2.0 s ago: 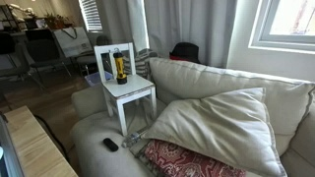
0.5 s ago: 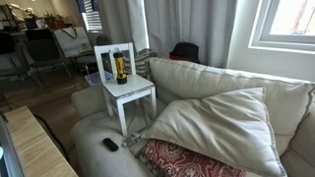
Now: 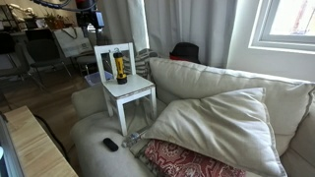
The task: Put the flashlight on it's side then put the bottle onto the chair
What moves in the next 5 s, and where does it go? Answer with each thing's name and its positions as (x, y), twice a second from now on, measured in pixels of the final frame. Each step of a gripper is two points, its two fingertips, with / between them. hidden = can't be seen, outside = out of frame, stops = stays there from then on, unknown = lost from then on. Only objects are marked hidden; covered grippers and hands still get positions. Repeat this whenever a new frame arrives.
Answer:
gripper: (100, 38)/(88, 38) (100, 42)/(88, 41) (104, 45)/(92, 44) (111, 55)/(99, 53) (118, 61)/(106, 59) (119, 63)/(108, 62) (123, 64)/(112, 64) (123, 65)/(113, 64) (125, 66)/(115, 65) (123, 68)/(118, 67) (123, 67)/(117, 66)

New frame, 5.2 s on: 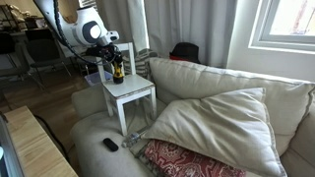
yellow and black flashlight: (118, 68) (111, 68) (111, 71) (114, 73) (116, 75) (119, 76) (119, 78) stops
gripper: (120, 67)/(115, 66) (114, 67)/(109, 66) (114, 70)/(109, 68) (119, 71)/(114, 69) (122, 74)/(117, 72) (124, 77)/(121, 75) (125, 79)/(122, 77) (123, 81)/(120, 78) (123, 77)/(118, 73) (121, 66)/(116, 62) (115, 57)/(110, 55)

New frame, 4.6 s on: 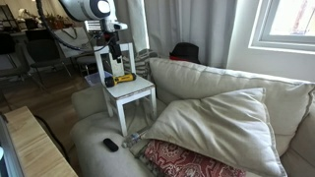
gripper: (120, 63)/(115, 60) (115, 57)/(109, 55) (115, 59)/(110, 56) (125, 84)/(118, 79) (125, 104)/(116, 96) (126, 102)/(117, 95) (126, 102)/(117, 95) (122, 112)/(113, 105) (127, 124)/(117, 116) (127, 123)/(117, 116) (123, 137)/(113, 128)

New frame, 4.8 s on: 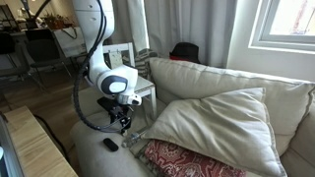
gripper: (123, 132)/(113, 124) (127, 141)/(116, 133) (131, 145)/(121, 138) (133, 145)/(126, 140) (134, 143)/(129, 140) (136, 140)/(130, 138) (137, 135)/(131, 133) (138, 134)/(131, 132) (137, 133)/(127, 130) (131, 143)/(118, 137) (136, 143)/(123, 138)

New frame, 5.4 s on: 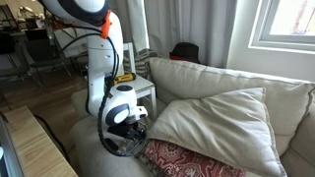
clear plastic water bottle: (131, 141) (131, 142) (132, 142) (133, 139) (131, 133) (132, 131) (138, 110) (139, 90) (134, 83) (130, 77) (125, 73)
gripper: (140, 141)/(127, 137) (139, 143)/(126, 139) (139, 143)/(130, 141) (140, 142)/(133, 141) (139, 136)/(130, 136) (141, 137)/(132, 138) (144, 112)/(136, 116) (147, 90)/(140, 95) (144, 83)/(138, 89) (136, 72)/(132, 77) (131, 71)/(129, 75)

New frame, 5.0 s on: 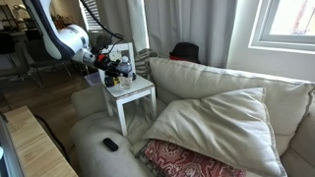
gripper: (131, 71)/(129, 75) (129, 71)/(127, 75) (127, 72)/(127, 76) (125, 72)/(126, 75) (122, 72)/(122, 77) (118, 74)/(119, 79) (115, 75)/(116, 81) (111, 74)/(111, 81) (109, 64)/(107, 72) (106, 58)/(98, 66) (106, 46)/(93, 54)

